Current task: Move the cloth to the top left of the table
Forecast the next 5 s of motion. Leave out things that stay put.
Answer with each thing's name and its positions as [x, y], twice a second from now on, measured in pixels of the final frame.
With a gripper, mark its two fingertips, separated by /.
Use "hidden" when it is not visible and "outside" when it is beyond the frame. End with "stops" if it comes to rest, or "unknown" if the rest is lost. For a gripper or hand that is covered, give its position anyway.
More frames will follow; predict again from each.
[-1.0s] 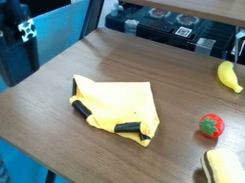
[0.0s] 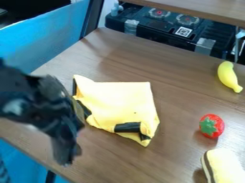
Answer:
yellow cloth with black tape: [117, 107] [117, 107] [117, 107] [117, 107] [117, 107] [117, 107] [117, 106] [115, 95] [109, 82] [104, 76] [100, 70]
black robot gripper: [67, 164]/[79, 152] [97, 146]/[108, 130] [118, 137]/[128, 119] [125, 137]/[134, 121] [129, 136]/[136, 124] [127, 127]/[132, 124] [118, 106]/[125, 110] [98, 60]/[106, 59] [84, 36]/[92, 31] [80, 28]/[89, 23] [77, 23]/[85, 18]

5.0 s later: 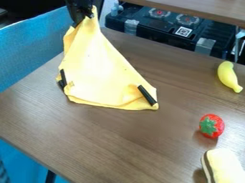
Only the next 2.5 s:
yellow cloth with black tape: [100, 70] [95, 57] [92, 52] [94, 57] [96, 62] [98, 65]
black robot gripper: [77, 23]/[85, 18] [72, 8]/[79, 3] [69, 6]/[77, 0] [71, 22]/[81, 21] [72, 37]/[85, 42] [73, 50]/[89, 58]

